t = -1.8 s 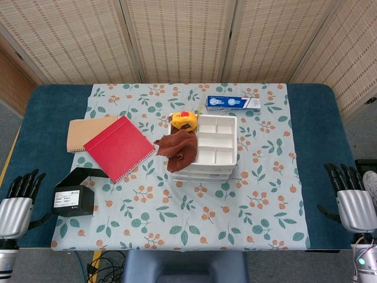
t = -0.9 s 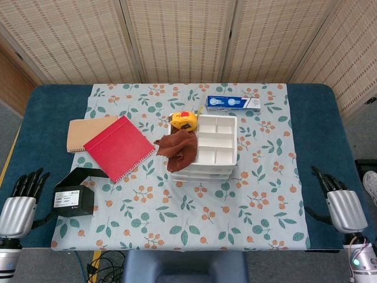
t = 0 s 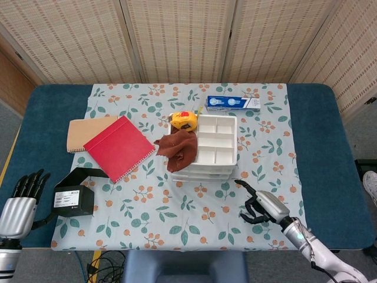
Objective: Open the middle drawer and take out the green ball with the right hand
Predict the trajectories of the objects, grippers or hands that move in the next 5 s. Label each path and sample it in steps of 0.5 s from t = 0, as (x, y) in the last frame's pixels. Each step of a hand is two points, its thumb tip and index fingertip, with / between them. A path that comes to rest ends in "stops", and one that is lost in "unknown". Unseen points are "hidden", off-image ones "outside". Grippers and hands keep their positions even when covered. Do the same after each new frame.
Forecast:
clear plastic middle drawer: (201, 160) (201, 160) (201, 160) (200, 160) (200, 161) (199, 165) (199, 170) (199, 170) (199, 170) (198, 174) (198, 186)
green ball: hidden hidden hidden hidden hidden hidden hidden (216, 172) hidden hidden (218, 186)
small black cap: hidden hidden hidden hidden hidden (212, 177) (212, 183) (212, 183) (212, 183) (212, 187) (212, 200)
small metal ring: hidden hidden hidden hidden hidden (175, 174) (175, 179) (175, 179) (175, 179) (175, 183) (174, 196)
right robot hand: (241, 214)/(235, 180) (214, 215)/(208, 185) (203, 207)/(198, 178) (197, 204)/(193, 176) (194, 203)/(188, 176) (195, 205)/(187, 182) (197, 216)/(186, 194) (201, 221)/(190, 195) (212, 210)/(202, 182) (217, 209)/(207, 186) (218, 220)/(206, 201)

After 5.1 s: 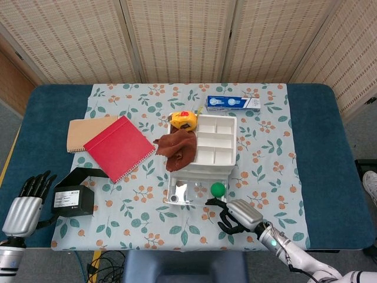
green ball: (218, 190) (219, 191) (219, 191) (219, 191) (219, 191) (219, 191) (219, 190) (219, 189) (217, 189) (214, 188) (254, 186)
right robot hand: (218, 222)/(206, 203) (224, 223)/(212, 193) (227, 205)/(215, 182) (226, 199)/(216, 179) (223, 200)/(214, 182) (220, 199)/(213, 182) (218, 199)/(213, 182) (219, 198)/(214, 182) (217, 198)/(213, 181) (215, 198)/(210, 180) (254, 196)/(253, 177)

